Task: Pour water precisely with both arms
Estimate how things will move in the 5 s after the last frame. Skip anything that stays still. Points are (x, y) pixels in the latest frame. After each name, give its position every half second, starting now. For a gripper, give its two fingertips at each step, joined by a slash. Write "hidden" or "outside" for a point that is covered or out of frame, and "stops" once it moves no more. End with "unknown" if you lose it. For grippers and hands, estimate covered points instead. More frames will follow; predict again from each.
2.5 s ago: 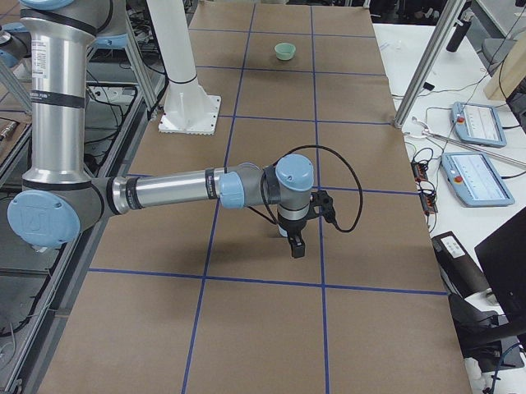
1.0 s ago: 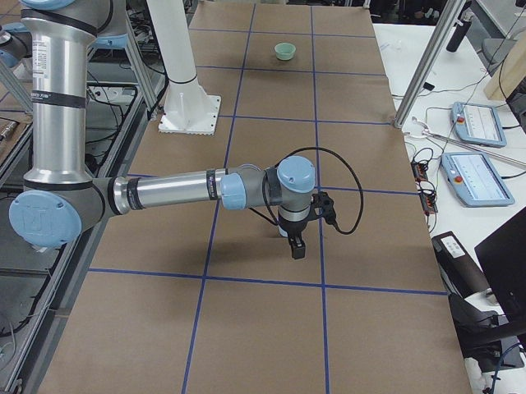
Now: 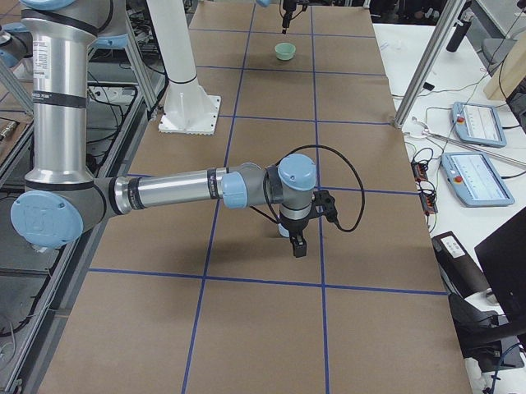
light green bowl: (284, 51) (284, 51) (286, 52) (291, 56) (291, 77) (290, 99) (285, 109) (283, 111) stops
robot's left gripper: (285, 32)/(282, 38) (286, 43)/(283, 48) (284, 48)/(282, 53) (290, 55)/(290, 55) (295, 72)/(295, 72) (288, 97)/(288, 97) (283, 106)/(283, 106) (282, 108)/(282, 108) (282, 104)/(283, 110) (286, 96)/(288, 103) (287, 92)/(290, 99)
robot's right gripper: (289, 228)/(297, 254) (289, 227)/(297, 253) (289, 227)/(298, 252) (290, 226)/(299, 251) (293, 230)/(302, 256) (293, 230)/(303, 255) (293, 227)/(304, 253) (293, 228)/(304, 253) (293, 229)/(303, 254) (296, 226)/(309, 249) (299, 231)/(312, 254)

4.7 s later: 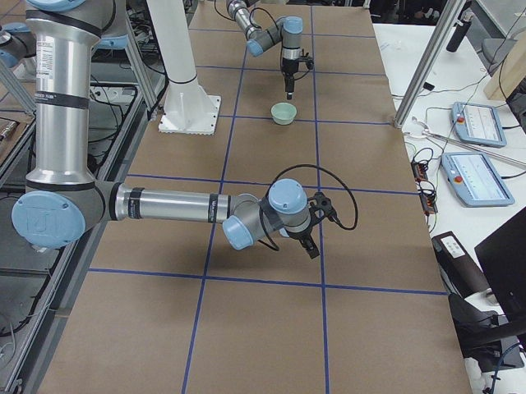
robot's left gripper: (287, 95)/(288, 102) (288, 89)/(290, 96) (289, 85)/(291, 91) stops
robot's right gripper: (298, 229)/(312, 252) (297, 229)/(308, 253) (288, 225)/(298, 251) (283, 215)/(293, 239) (273, 212)/(286, 234) (270, 212)/(283, 234) (271, 218)/(283, 239) (272, 217)/(284, 237) (275, 216)/(288, 236) (279, 214)/(291, 234) (281, 214)/(293, 233)

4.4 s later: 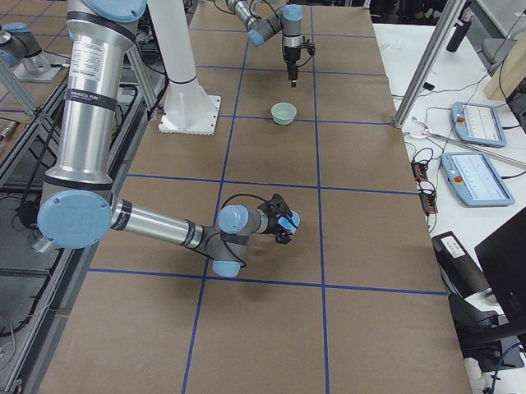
light blue cup: (288, 224) (288, 224) (288, 224) (288, 224) (289, 222) (297, 211) (299, 181) (301, 146) (296, 126) (287, 117) (282, 110)
robot's left gripper: (290, 84)/(292, 90) (290, 84)/(292, 90) (290, 84)/(292, 90) (290, 84)/(292, 90) (290, 83)/(293, 90) (290, 83)/(293, 90) (293, 79)/(296, 85) (298, 70)/(301, 76) (302, 59)/(304, 64) stops
robot's right gripper: (279, 215)/(291, 234) (281, 214)/(293, 234) (283, 212)/(295, 232) (283, 213)/(295, 232) (285, 214)/(297, 232) (292, 206)/(301, 220) (311, 175)/(320, 188) (309, 139)/(318, 149) (288, 114)/(296, 120) (282, 110)/(289, 113) (284, 110)/(292, 111)

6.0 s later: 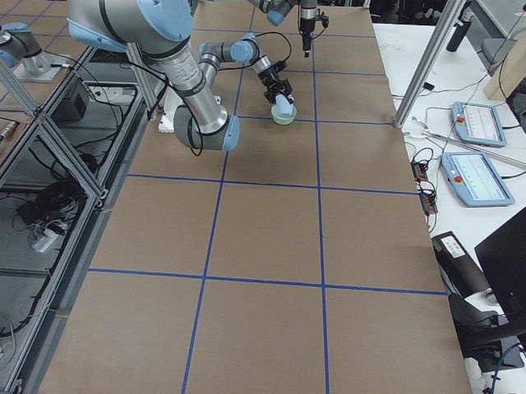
light blue cup: (283, 106) (282, 106) (282, 105) (281, 106) (281, 108) (280, 111) (285, 124) (289, 137) (297, 167) (303, 197) (304, 215)
robot's right gripper: (283, 111)/(292, 106) (282, 109)/(291, 103) (280, 111)/(289, 104) (280, 113)/(289, 105) (281, 112)/(289, 104) (281, 113)/(287, 109) (284, 116)/(287, 120) (290, 131)/(293, 138) (299, 165)/(301, 177) (306, 191)/(307, 206) (307, 214)/(308, 229)

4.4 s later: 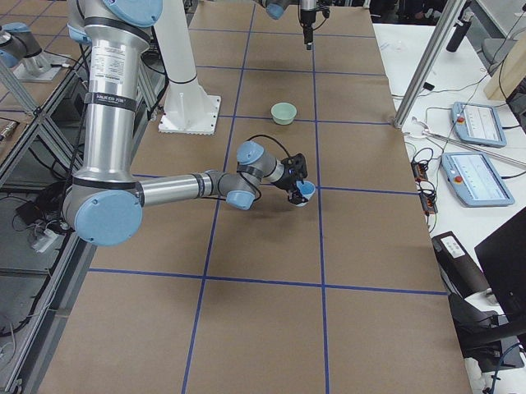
light blue cup: (303, 193) (304, 211) (305, 227) (308, 226) stops
robot's right gripper: (304, 187)/(307, 201) (308, 210)/(309, 225) (307, 220)/(307, 236) (311, 215)/(312, 231) (313, 216)/(314, 232) (313, 215)/(314, 232) (311, 213)/(312, 234) (304, 208)/(305, 230) (291, 205)/(292, 228) (285, 197)/(286, 219) (299, 203)/(302, 227)

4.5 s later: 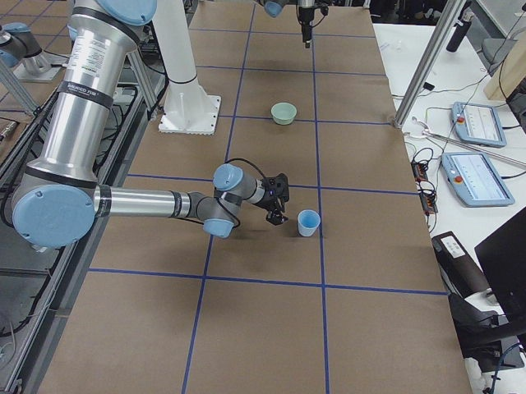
light green bowl: (284, 113) (284, 113) (284, 113) (284, 113) (284, 113) (284, 113) (284, 113) (289, 98) (294, 82) (296, 68) (295, 59)
robot's left gripper: (303, 46)/(305, 51) (302, 46)/(304, 52) (302, 42)/(303, 48) (298, 68)/(300, 75) (288, 91)/(290, 98) (282, 101)/(283, 108) (281, 105)/(281, 110) (282, 108)/(282, 108) (294, 88)/(294, 88) (294, 60)/(294, 60) (292, 50)/(292, 50)
robot's right gripper: (285, 197)/(287, 219) (300, 203)/(303, 228) (308, 216)/(314, 241) (310, 221)/(318, 246) (318, 217)/(328, 243) (316, 216)/(326, 242) stops

